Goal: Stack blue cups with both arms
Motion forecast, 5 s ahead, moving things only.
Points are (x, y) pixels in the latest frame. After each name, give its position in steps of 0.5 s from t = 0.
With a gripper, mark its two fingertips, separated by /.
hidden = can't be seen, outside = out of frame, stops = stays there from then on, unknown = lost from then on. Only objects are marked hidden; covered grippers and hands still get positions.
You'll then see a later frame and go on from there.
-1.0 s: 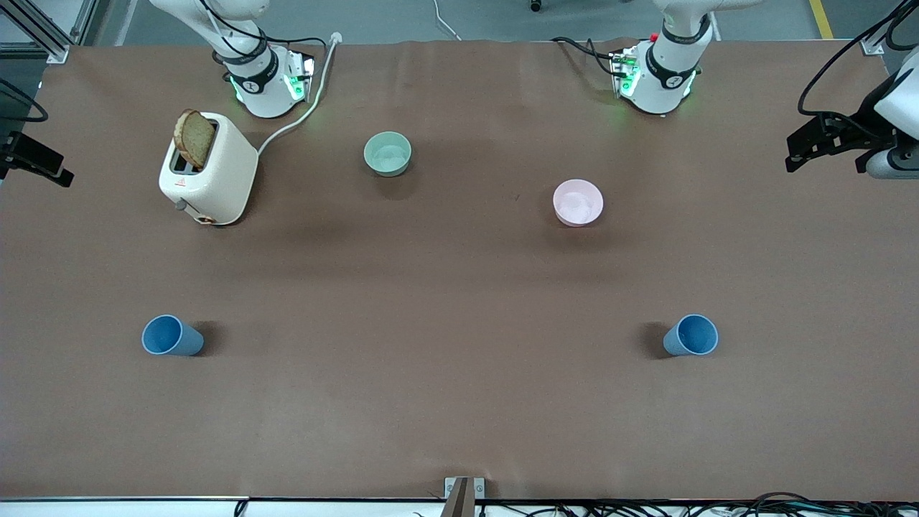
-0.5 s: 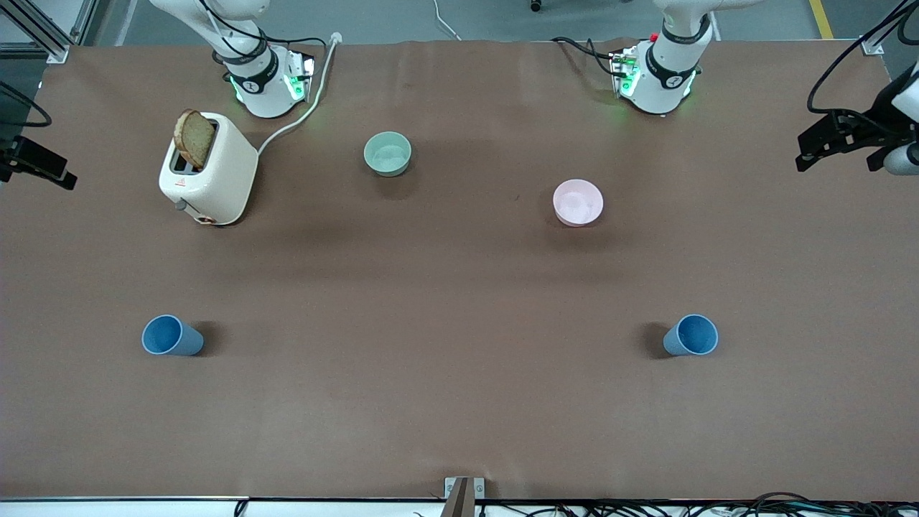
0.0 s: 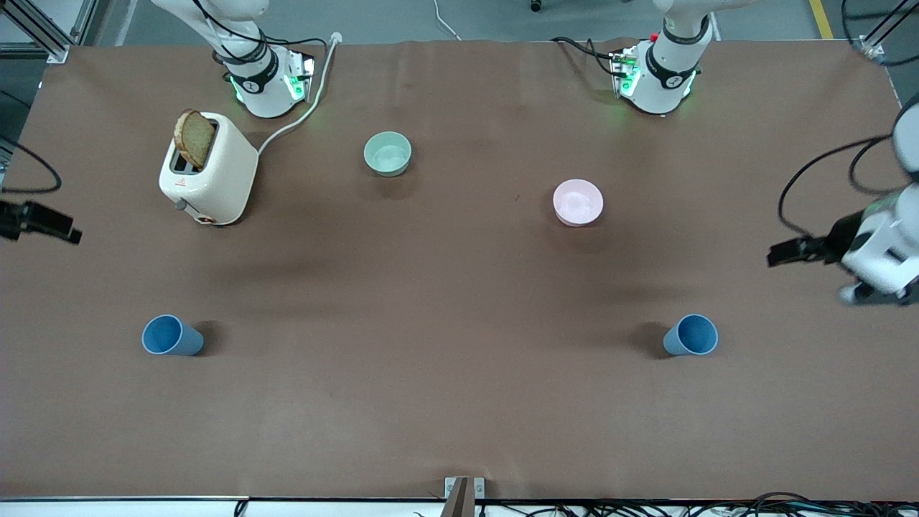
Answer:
blue cup: (172, 336) (172, 336) (172, 336) (172, 336) (173, 336) (175, 337) (156, 331) (202, 333) (286, 321) (403, 266) (449, 248)
blue cup: (691, 336) (691, 336) (691, 336) (690, 335) (669, 331) (608, 322) (491, 280) (460, 271) stops
robot's left gripper: (773, 259)/(825, 256) (724, 313)/(767, 311) (708, 333)/(742, 331) (695, 338)/(715, 337) (700, 336)/(702, 336) (629, 325)/(630, 325) (495, 276)/(497, 275) (470, 266)/(474, 264) (468, 278)/(496, 266) (601, 234)/(654, 213) (751, 203)/(815, 188)
robot's right gripper: (21, 232)/(77, 236) (67, 309)/(114, 310) (97, 344)/(140, 342) (119, 346)/(159, 344) (143, 344)/(164, 342) (158, 341)/(159, 341) (134, 335)/(136, 335) (184, 335)/(185, 335) (266, 324)/(267, 324) (391, 267)/(393, 268) (434, 246)/(436, 246)

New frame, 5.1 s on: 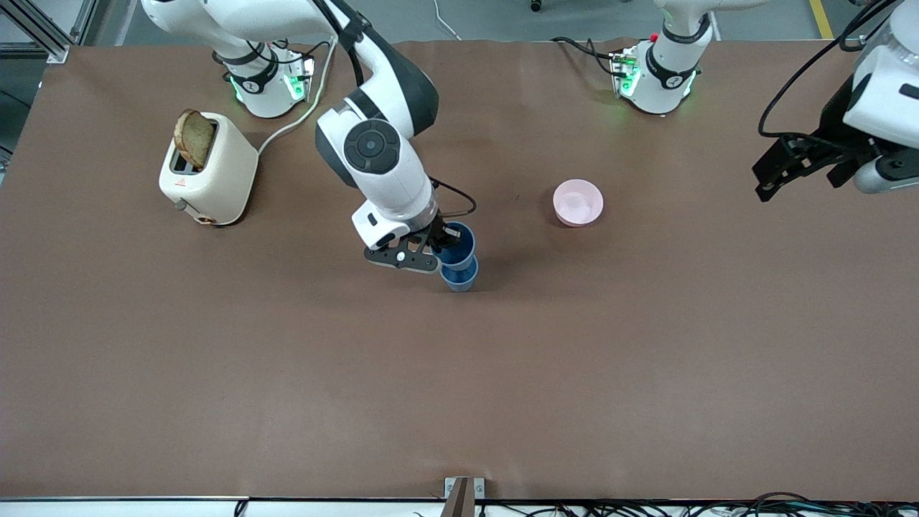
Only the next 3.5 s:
blue cup: (455, 247) (457, 253) (458, 258) (458, 263) stops
robot's left gripper: (762, 196)/(827, 183) (785, 183)/(851, 174) (781, 184)/(845, 176) (738, 182)/(800, 179) (769, 177)/(833, 178) (762, 176)/(824, 175) (765, 177)/(827, 176) (779, 178)/(844, 176)
robot's right gripper: (437, 247)/(438, 248) (441, 252)/(443, 252) (439, 256)/(441, 256) (438, 258)/(441, 259) (430, 258)/(448, 261) (363, 264)/(407, 273) (171, 254)/(219, 267) (40, 217)/(94, 228)

